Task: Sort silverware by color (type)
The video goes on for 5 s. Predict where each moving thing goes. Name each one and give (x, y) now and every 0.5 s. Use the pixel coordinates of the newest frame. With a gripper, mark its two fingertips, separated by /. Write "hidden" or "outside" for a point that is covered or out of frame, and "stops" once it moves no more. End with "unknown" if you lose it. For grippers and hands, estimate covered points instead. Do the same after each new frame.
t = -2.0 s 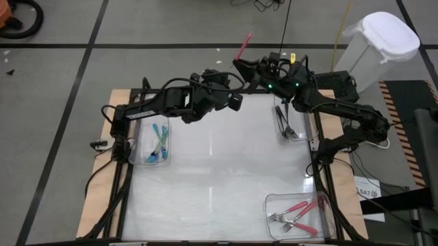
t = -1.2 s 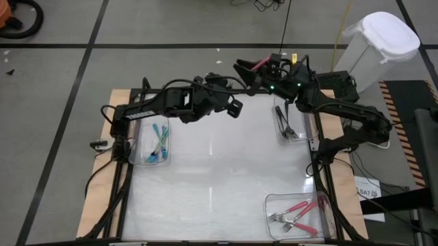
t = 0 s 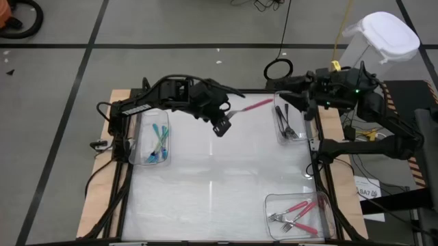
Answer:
pink-handled fork: (248, 108) (248, 133) (248, 156) (250, 169) (254, 176) (255, 171) (256, 165) (257, 163) (260, 164) (272, 174) (295, 186)
robot's left gripper: (228, 118)/(228, 118) (225, 143)/(225, 143) (221, 164)/(221, 164) (223, 186)/(223, 186) (229, 180)/(229, 180) (231, 172)/(231, 172) (231, 171)/(231, 171) (231, 171)/(231, 171) (231, 169)/(232, 171) (228, 170)/(233, 176) (222, 173)/(228, 181)
robot's right gripper: (279, 93)/(280, 84) (283, 120)/(279, 114) (284, 140)/(279, 135) (274, 161)/(271, 155) (276, 173)/(275, 164) (276, 169)/(276, 160) (273, 163)/(273, 156) (273, 163)/(273, 161) (273, 162)/(273, 161) (290, 171)/(290, 170) (310, 182)/(310, 181)

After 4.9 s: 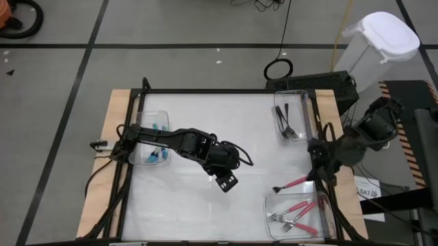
pink-handled fork: (294, 183) (302, 200) (298, 208) (297, 210) stops
robot's left gripper: (223, 173)/(228, 180) (222, 175)/(227, 183) (222, 173)/(228, 180) (223, 170)/(228, 178) (223, 171)/(228, 178) (225, 171)/(230, 178) (225, 172)/(230, 179) (225, 172)/(230, 179) (228, 178)/(232, 186) (235, 169)/(237, 178) (243, 155)/(244, 157)
robot's right gripper: (307, 180)/(307, 179) (324, 194)/(324, 193) (320, 206)/(320, 205) (314, 211)/(314, 210) (310, 213)/(311, 212) (311, 215)/(312, 214) (311, 210)/(313, 207) (313, 209)/(315, 204) (302, 205)/(303, 201) (297, 196)/(297, 191) (301, 163)/(301, 163)

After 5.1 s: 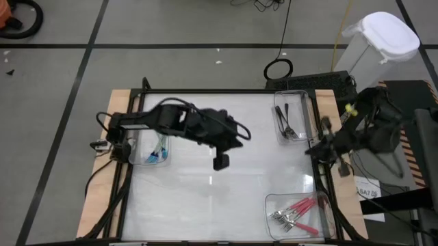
robot's left gripper: (242, 148)/(243, 149) (250, 127)/(250, 128) (213, 132)/(213, 132) (169, 132)/(169, 132) (159, 134)/(159, 134) (163, 143)/(163, 143) (156, 136)/(156, 136) (155, 142)/(155, 142) (151, 143)/(151, 143) (163, 153)/(163, 153) (165, 155)/(165, 155)
robot's right gripper: (304, 156)/(304, 156) (313, 132)/(313, 132) (311, 137)/(311, 137) (300, 151)/(300, 151) (300, 147)/(300, 147) (300, 147)/(300, 147) (300, 145)/(300, 145) (300, 145)/(300, 145) (298, 146)/(298, 146) (289, 156)/(289, 156) (285, 163)/(285, 163)

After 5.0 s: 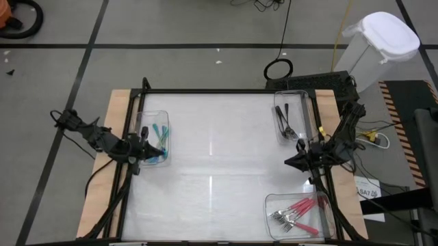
robot's left gripper: (165, 155)/(165, 155) (167, 157)/(167, 157) (171, 153)/(171, 153) (173, 144)/(173, 144) (173, 142)/(173, 142) (173, 142)/(173, 142) (173, 147)/(173, 147) stops
robot's right gripper: (285, 163)/(285, 163) (281, 160)/(281, 160) (278, 158)/(278, 158) (275, 156)/(275, 156) (273, 154)/(273, 154) (273, 153)/(273, 153) (273, 155)/(273, 155) (273, 156)/(273, 156) (274, 151)/(274, 151) stops

